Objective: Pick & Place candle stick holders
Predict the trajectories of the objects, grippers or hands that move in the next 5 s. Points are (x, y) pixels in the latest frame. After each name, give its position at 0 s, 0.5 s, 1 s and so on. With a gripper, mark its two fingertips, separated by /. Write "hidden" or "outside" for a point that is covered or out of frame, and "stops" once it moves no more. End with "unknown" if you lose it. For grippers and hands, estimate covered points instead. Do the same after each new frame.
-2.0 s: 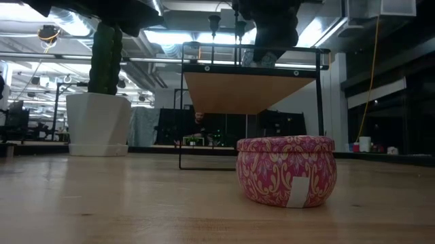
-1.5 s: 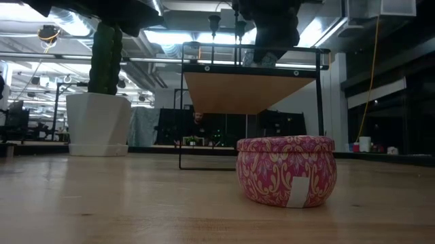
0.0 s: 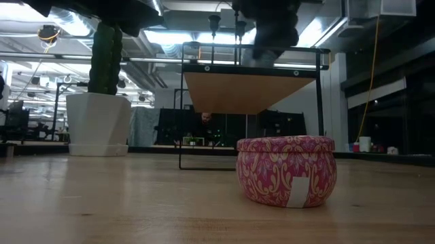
blue patterned candle tin: (259, 58) (269, 66) (268, 70) stops
pink patterned candle tin: (286, 171) (286, 171) (286, 171) (286, 171) (286, 171) (286, 171) (286, 171) (286, 171) (286, 171) (275, 160) (265, 46)
robot's right gripper: (254, 55)/(264, 65) (268, 64)/(273, 71) (268, 69)/(274, 76) (269, 38)/(277, 49) outside/(282, 18) outside/(288, 8) outside/(279, 49) (283, 111)/(247, 117) (276, 173)/(252, 163) (273, 174)/(260, 167) (253, 32)/(248, 70)

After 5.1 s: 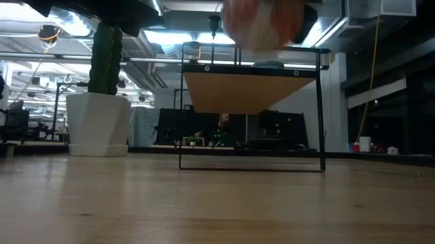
pink patterned candle tin: (264, 18) hidden (231, 16) (234, 41) (235, 54) (233, 60) (231, 66) stops
robot's right gripper: (256, 1)/(249, 49) outside outside/(225, 13) (226, 30)/(229, 50) (226, 50)/(234, 66) (225, 61)/(235, 73) (224, 60)/(235, 74) (229, 50)/(240, 59) (241, 35)/(252, 48) (272, 34)/(294, 50) (279, 54)/(296, 61)

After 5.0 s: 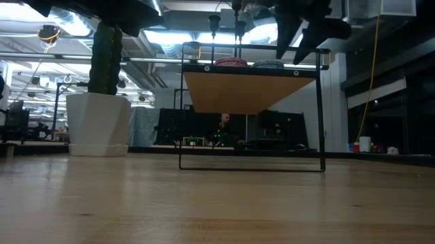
blue patterned candle tin: (268, 70) (268, 70) (264, 70) (257, 68) stops
pink patterned candle tin: (230, 68) (230, 68) (229, 68) (222, 68) stops
robot's right gripper: (279, 54)/(296, 61) (286, 66)/(291, 67) (283, 66)/(287, 67) (277, 70)/(281, 72) (275, 43)/(276, 44) (245, 16)/(246, 18) (293, 16)/(291, 19) outside outside (402, 41)/(393, 44) (356, 68)/(352, 68)

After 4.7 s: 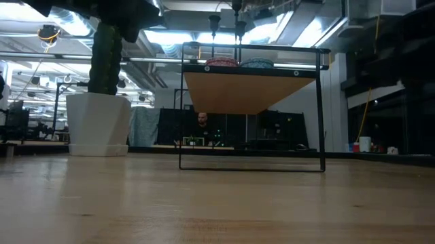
grey patterned candle tin: hidden hidden hidden hidden hidden hidden hidden hidden (0, 152) (0, 152) (1, 137)
robot's left gripper: (163, 20)/(159, 13) (163, 19)/(159, 11) (157, 12)/(150, 3) outside (54, 6)/outside (10, 73)/outside outside outside outside (0, 155)/outside (8, 144)/outside
robot's right gripper: (376, 59)/(370, 61) (354, 69)/(350, 69) (349, 81)/(346, 81) stops

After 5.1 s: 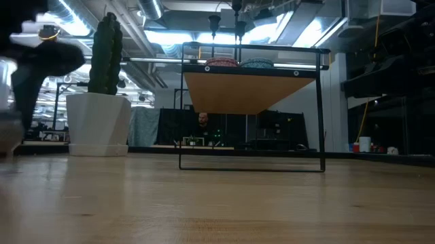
grey patterned candle tin: (1, 134) (78, 52) (178, 2) (227, 7) (231, 37) (234, 50) (234, 51) (228, 56) (224, 59) stops
robot's left gripper: (19, 132)/outside (108, 54)/(44, 47) outside outside (241, 36)/(244, 33) (237, 51)/(236, 46) (235, 54)/(235, 50) (234, 56)/(235, 50) (232, 36)/(235, 29) outside (156, 7)/outside

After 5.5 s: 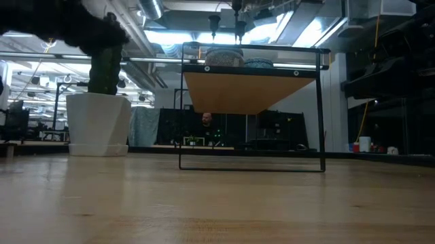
robot's left gripper: (130, 36)/(126, 31) (112, 60)/(109, 56) (111, 64)/(107, 61) (105, 35)/(98, 32) (118, 61)/(115, 60) (124, 77)/(123, 76) stops

